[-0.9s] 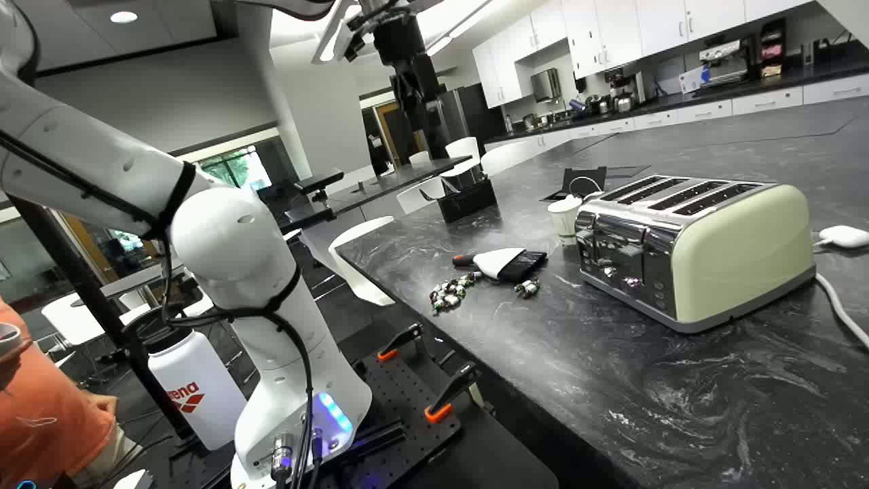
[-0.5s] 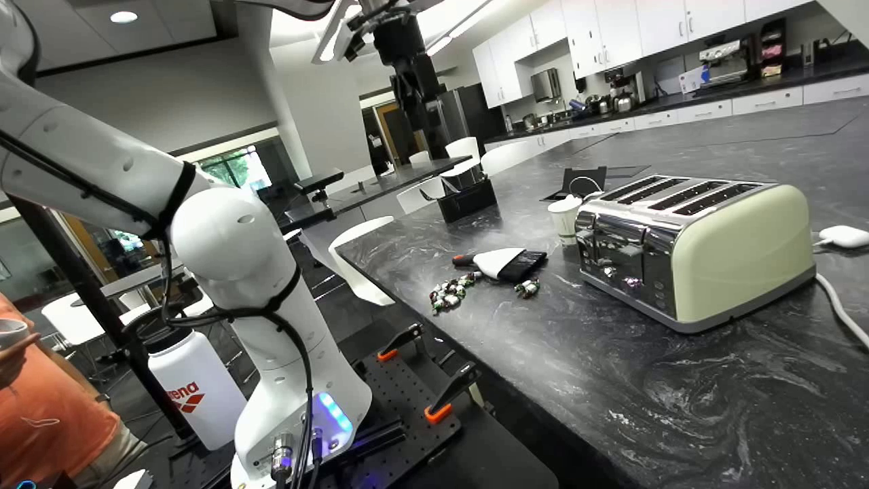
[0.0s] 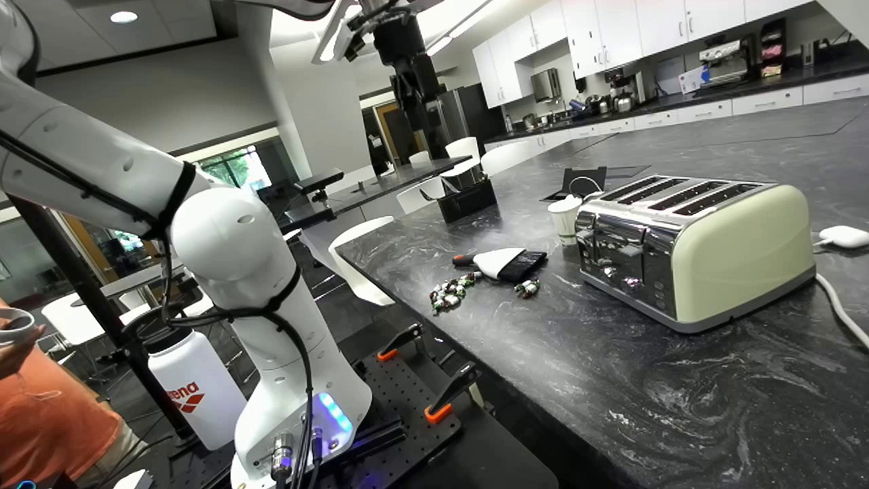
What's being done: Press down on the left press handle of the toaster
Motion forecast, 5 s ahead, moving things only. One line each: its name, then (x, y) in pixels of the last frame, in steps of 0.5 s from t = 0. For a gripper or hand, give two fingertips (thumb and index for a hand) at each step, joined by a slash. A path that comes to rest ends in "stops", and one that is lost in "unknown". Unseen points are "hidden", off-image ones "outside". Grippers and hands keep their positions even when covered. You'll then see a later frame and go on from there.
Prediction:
black toaster lever: (587, 227) (587, 227) (587, 227) (587, 227) (587, 227) (587, 227) (588, 230) (589, 244) (590, 254) (591, 257) (590, 248)
human hand: (14, 325)/(42, 327) (45, 365)/(87, 363) (88, 397)/(125, 394) (120, 419)/(152, 417) (129, 425)/(159, 423) (135, 426)/(164, 426) (132, 432)/(161, 434) (128, 445)/(154, 449) (132, 459)/(153, 466) (133, 465)/(153, 472) (97, 436)/(118, 443)
gripper: (437, 127)/(419, 130) (448, 124)/(429, 128) (514, 144)/(491, 147) (554, 198)/(532, 193) (571, 226)/(556, 218) (588, 226)/(586, 224) (590, 227)/(590, 227) (589, 241)/(589, 241) (591, 252)/(591, 252) stops

